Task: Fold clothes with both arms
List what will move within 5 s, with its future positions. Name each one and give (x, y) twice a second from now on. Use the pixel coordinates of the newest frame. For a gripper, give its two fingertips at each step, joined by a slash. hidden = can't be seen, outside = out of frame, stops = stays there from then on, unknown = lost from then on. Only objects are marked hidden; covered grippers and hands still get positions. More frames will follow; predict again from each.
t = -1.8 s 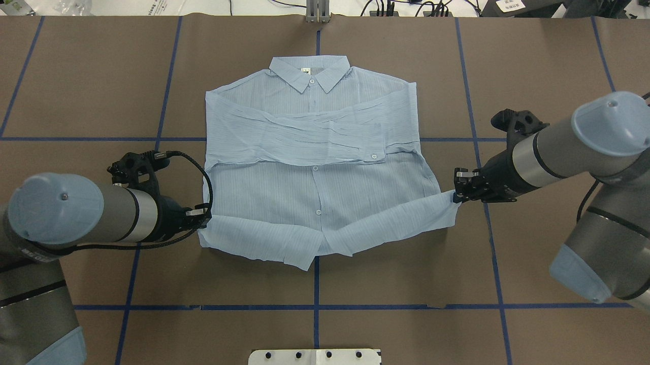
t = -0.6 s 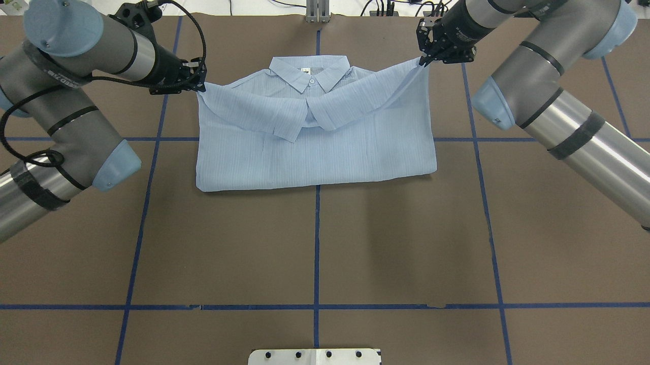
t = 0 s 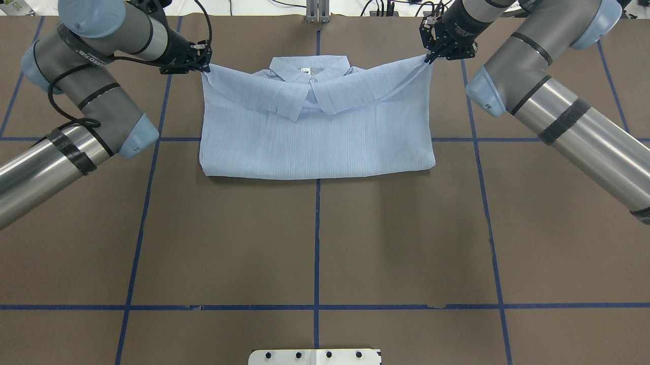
light blue collared shirt: (317, 121) (315, 121) (313, 121) (314, 122) (314, 123) (314, 123) (314, 123) (314, 123) (313, 123) (312, 125) (335, 141)
robot's left gripper: (208, 70)/(208, 70) (205, 69)/(205, 69) (200, 69)/(201, 69) (188, 73)/(209, 64) (182, 73)/(212, 60) stops
robot's right gripper: (427, 60)/(427, 60) (422, 63)/(422, 63) (416, 62)/(417, 63) (401, 57)/(424, 68) (397, 85)/(430, 98) (405, 135)/(439, 146) (410, 144)/(442, 153) (414, 146)/(434, 151) (420, 151)/(424, 152) (424, 158)/(424, 158) (447, 199)/(447, 199)

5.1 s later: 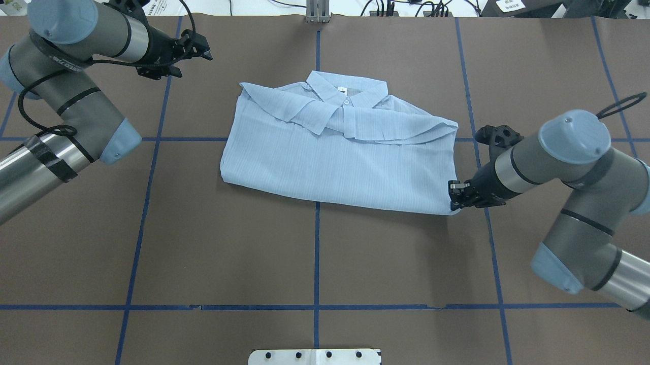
light blue collared shirt: (340, 145) (382, 191) (408, 236) (415, 261) (413, 261) (412, 261) (412, 261) (412, 261) (410, 258) (378, 232) (350, 201)
robot's left gripper: (182, 73)/(210, 57) (183, 74)/(210, 58) (185, 75)/(213, 59) (185, 81)/(214, 64) (222, 139)/(252, 121) (266, 197)/(296, 179) (279, 211)/(305, 197) (288, 210)/(301, 204) (290, 197)/(291, 196) (269, 144)/(270, 144) (269, 94)/(270, 94)
robot's right gripper: (454, 208)/(455, 208) (495, 271)/(495, 271) outside outside (442, 308)/(473, 303) (446, 240)/(480, 239) (445, 230)/(479, 231) (446, 230)/(480, 231) (447, 229)/(481, 230) (449, 223)/(483, 225) (452, 212)/(486, 215)

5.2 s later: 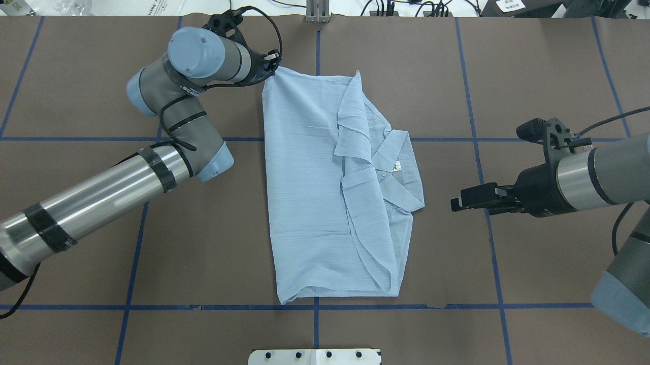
light blue collared shirt: (336, 186) (329, 172) stops
robot's left gripper: (271, 73)/(272, 73) (276, 51)/(276, 51) (271, 50)/(272, 49) (266, 51)/(283, 42) (255, 60)/(284, 44) (223, 80)/(253, 67) (203, 95)/(233, 83) stops
robot's right gripper: (452, 206)/(486, 210) (453, 199)/(487, 203) (452, 197)/(486, 200) (448, 192)/(482, 196) (424, 199)/(459, 201) (371, 217)/(412, 214) (340, 233)/(379, 222) (340, 245)/(376, 231) (342, 251)/(378, 237) (347, 251)/(382, 236) (357, 244)/(391, 228)

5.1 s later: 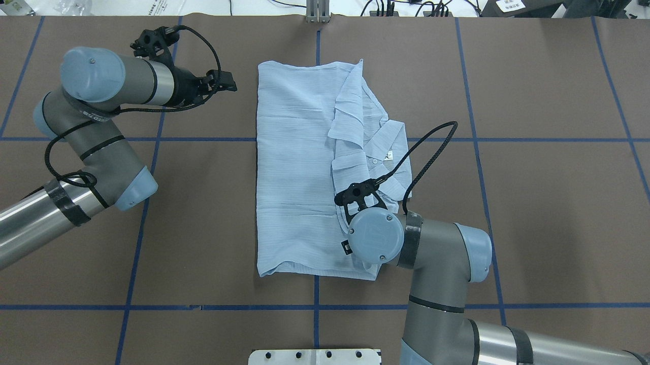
robot's left gripper: (205, 99)/(235, 87) (207, 99)/(237, 88) (206, 100)/(236, 88) (206, 100)/(236, 89) (204, 102)/(234, 90) (204, 102)/(234, 91) (206, 102)/(236, 90) (209, 102)/(238, 90) (211, 100)/(241, 88) (213, 99)/(243, 87) (219, 99)/(249, 87)
robot's right gripper: (360, 241)/(394, 226) (381, 235)/(416, 218) (414, 241)/(450, 224) (401, 234)/(437, 217) (370, 212)/(405, 196) (369, 201)/(402, 185) (378, 197)/(411, 180) (413, 179)/(446, 161) (416, 153)/(451, 135) (384, 136)/(417, 119) (370, 133)/(402, 117)

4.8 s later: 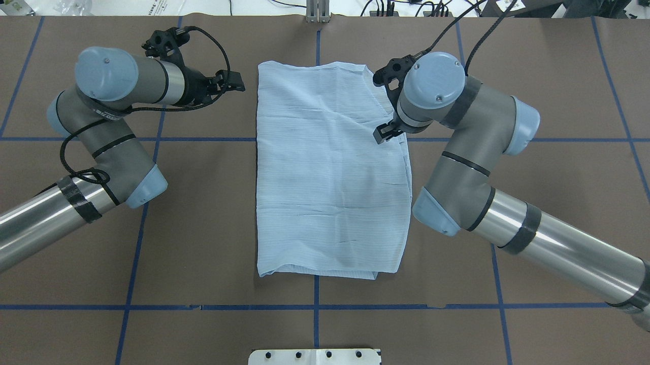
robot's left gripper: (215, 97)/(246, 86) (225, 120)/(254, 106) (235, 198)/(264, 181) (253, 256)/(281, 233) (253, 271)/(282, 247) (255, 279)/(282, 255) (259, 281)/(283, 260) (258, 281)/(280, 261) (260, 279)/(279, 262) (270, 271)/(271, 271) (273, 269)/(273, 269)
robot's right gripper: (373, 131)/(405, 115) (372, 141)/(406, 128) (374, 149)/(410, 144) (377, 155)/(415, 151) (379, 158)/(416, 154) (379, 158)/(416, 154) (379, 158)/(417, 154) (379, 158)/(417, 154) (381, 159)/(418, 155) (381, 159)/(419, 155) (380, 168)/(418, 167)

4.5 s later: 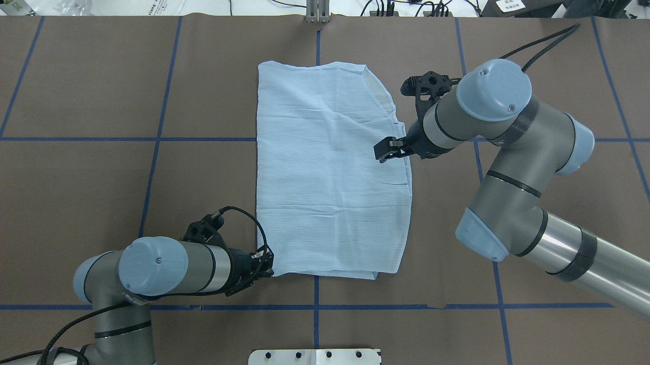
robot's right gripper: (382, 159)/(419, 155) (379, 170)/(417, 170) (363, 211)/(401, 221) (356, 249)/(391, 267) (356, 262)/(391, 281) (357, 263)/(393, 282) (358, 264)/(393, 283) (358, 265)/(393, 283) (358, 266)/(391, 283) (358, 267)/(387, 282) (358, 268)/(384, 281)

